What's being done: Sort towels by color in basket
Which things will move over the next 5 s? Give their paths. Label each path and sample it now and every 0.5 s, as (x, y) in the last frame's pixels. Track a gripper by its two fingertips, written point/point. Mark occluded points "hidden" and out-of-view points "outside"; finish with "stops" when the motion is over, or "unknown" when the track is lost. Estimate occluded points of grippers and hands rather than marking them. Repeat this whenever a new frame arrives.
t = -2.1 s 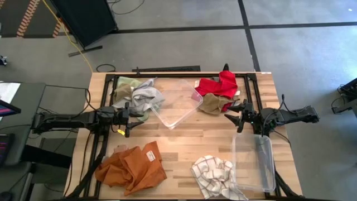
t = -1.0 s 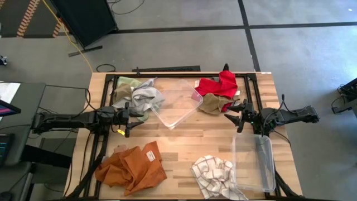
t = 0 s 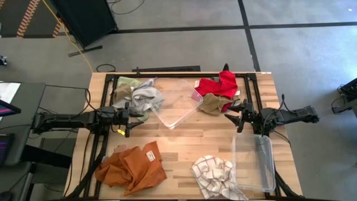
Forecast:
robot's right gripper: (224, 114)/(226, 107) (224, 114)/(226, 107) (224, 114)/(226, 107) (224, 114)/(226, 107) (224, 114)/(226, 107) (226, 111)/(227, 105) (231, 108)/(231, 101) (232, 108)/(232, 100) (223, 110)/(224, 101) (218, 112)/(218, 103) (213, 116)/(213, 107)

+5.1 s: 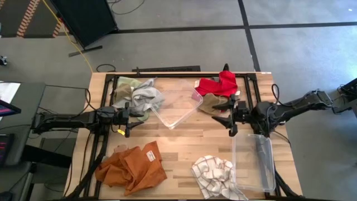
robot's right gripper: (212, 117)/(212, 107) (206, 121)/(206, 110) (203, 122)/(203, 112) (203, 123)/(203, 112) (203, 124)/(203, 113) (203, 125)/(203, 114) (204, 126)/(204, 115) (204, 125)/(205, 115) (208, 116)/(211, 107) (217, 110)/(221, 102) (221, 106)/(226, 99)

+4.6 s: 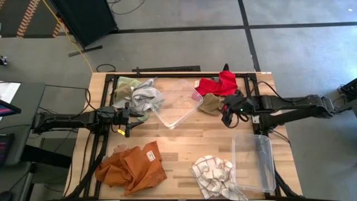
robot's right gripper: (218, 109)/(222, 102) (220, 106)/(226, 99) (222, 99)/(228, 94) (221, 94)/(228, 91) (219, 87)/(227, 84) (218, 89)/(225, 86) (221, 89)/(229, 87) (221, 89)/(229, 87) (223, 89)/(226, 88) (223, 89)/(224, 89) (222, 91)/(222, 91)

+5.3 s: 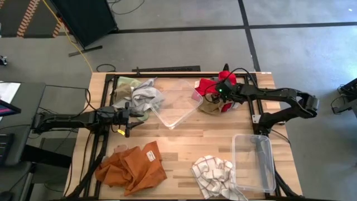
robot's right gripper: (221, 91)/(222, 91) (220, 91)/(220, 91) (219, 99)/(219, 99) (214, 101)/(220, 95) (217, 96)/(224, 90) (216, 95)/(223, 89) (218, 92)/(224, 89) (219, 91)/(219, 91) (217, 92)/(217, 91) (218, 88)/(218, 88) (218, 87)/(219, 86)

